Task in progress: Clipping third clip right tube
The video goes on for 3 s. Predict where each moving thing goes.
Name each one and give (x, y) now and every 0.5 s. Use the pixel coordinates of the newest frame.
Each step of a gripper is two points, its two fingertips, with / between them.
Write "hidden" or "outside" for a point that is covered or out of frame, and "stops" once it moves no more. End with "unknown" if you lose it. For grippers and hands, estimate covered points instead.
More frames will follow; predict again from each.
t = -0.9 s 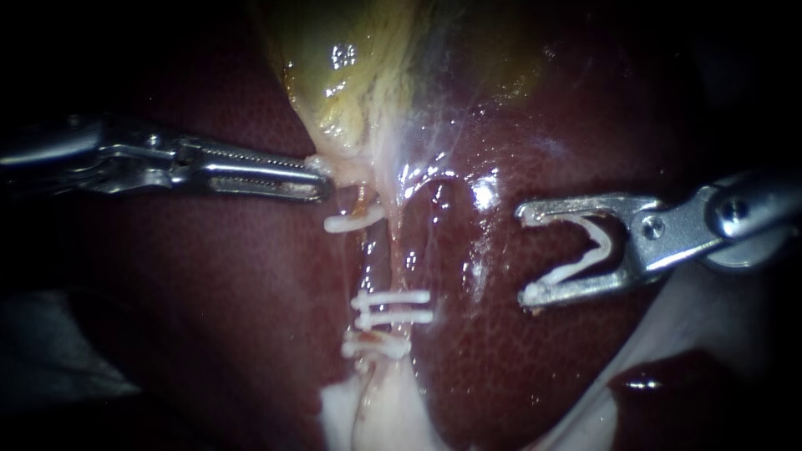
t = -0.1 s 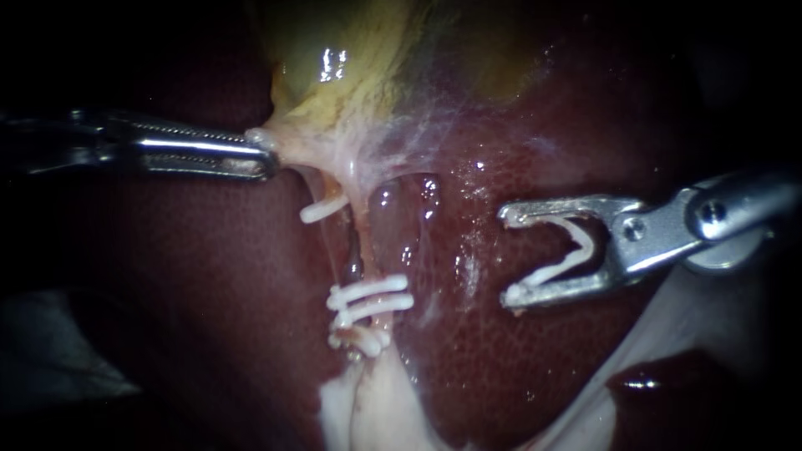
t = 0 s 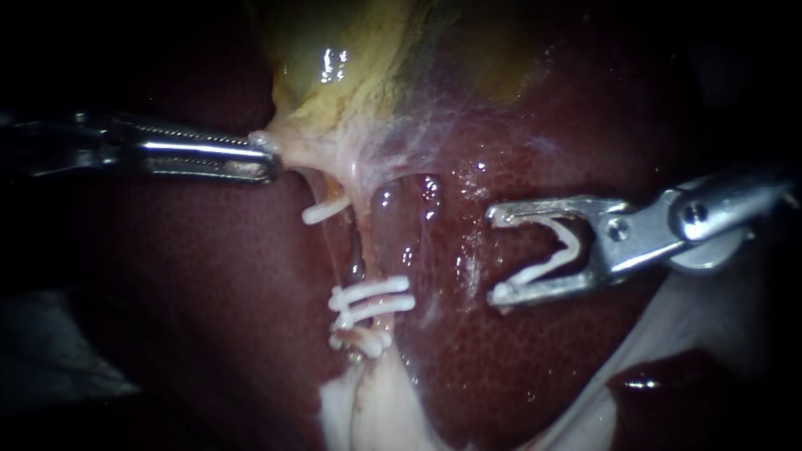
white surgical clip: (538, 254) (463, 247) (411, 237) (387, 247) (384, 249) (377, 257) (369, 259)
left gripper: (277, 170)/(273, 150) (284, 182)/(281, 161) stops
right gripper: (489, 213)/(491, 298) (420, 213)/(417, 283) (373, 207)/(368, 270) (349, 218)/(345, 278) (349, 226)/(345, 278) (337, 231)/(340, 286) (321, 230)/(334, 287)

